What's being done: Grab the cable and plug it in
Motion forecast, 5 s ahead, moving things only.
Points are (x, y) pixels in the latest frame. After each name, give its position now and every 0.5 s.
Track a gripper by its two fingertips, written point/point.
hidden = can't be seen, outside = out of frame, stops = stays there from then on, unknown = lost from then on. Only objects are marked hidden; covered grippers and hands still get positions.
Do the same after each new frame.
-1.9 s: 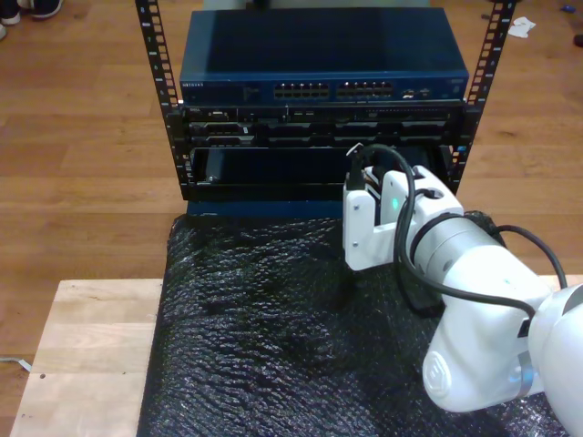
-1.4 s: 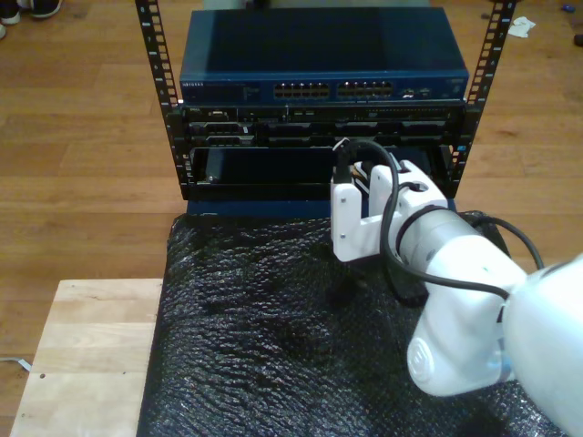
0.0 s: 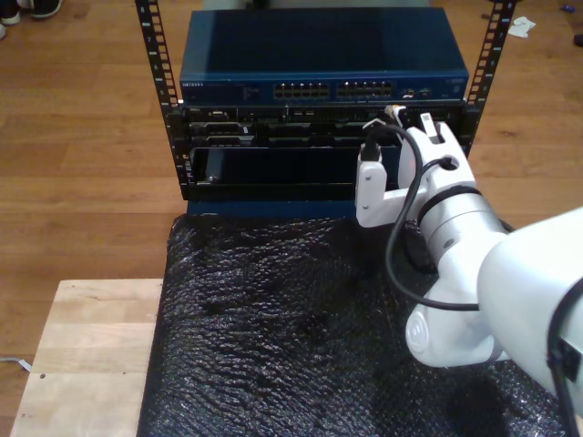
yellow ethernet cable: (477, 235) (484, 223) (487, 221) (483, 221) (481, 222) (478, 223) (475, 224) stops
robot's right gripper: (405, 123)/(405, 116) (422, 101)/(423, 95) (427, 106)/(427, 102) (413, 104)/(414, 100) (405, 100)/(406, 96) (405, 107)/(406, 102) (400, 107)/(401, 103) (395, 105)/(396, 101) stops

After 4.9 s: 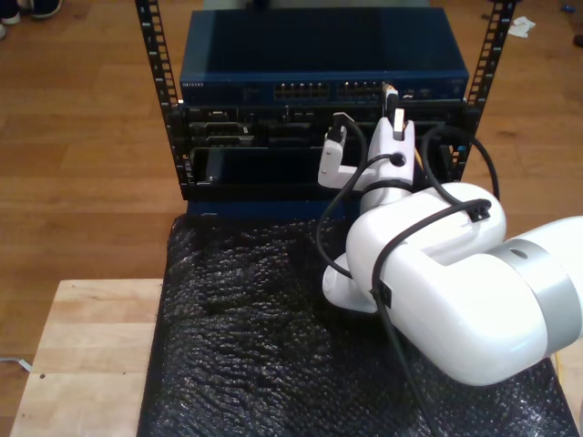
robot's right gripper: (394, 103)/(395, 98) (396, 104)/(396, 99) (395, 102)/(396, 97) (393, 100)/(393, 95) (392, 98)/(393, 94) (392, 97)/(393, 92) (376, 109)/(379, 91) (390, 116)/(394, 89) (451, 130)/(457, 92) (550, 173)/(547, 118) outside

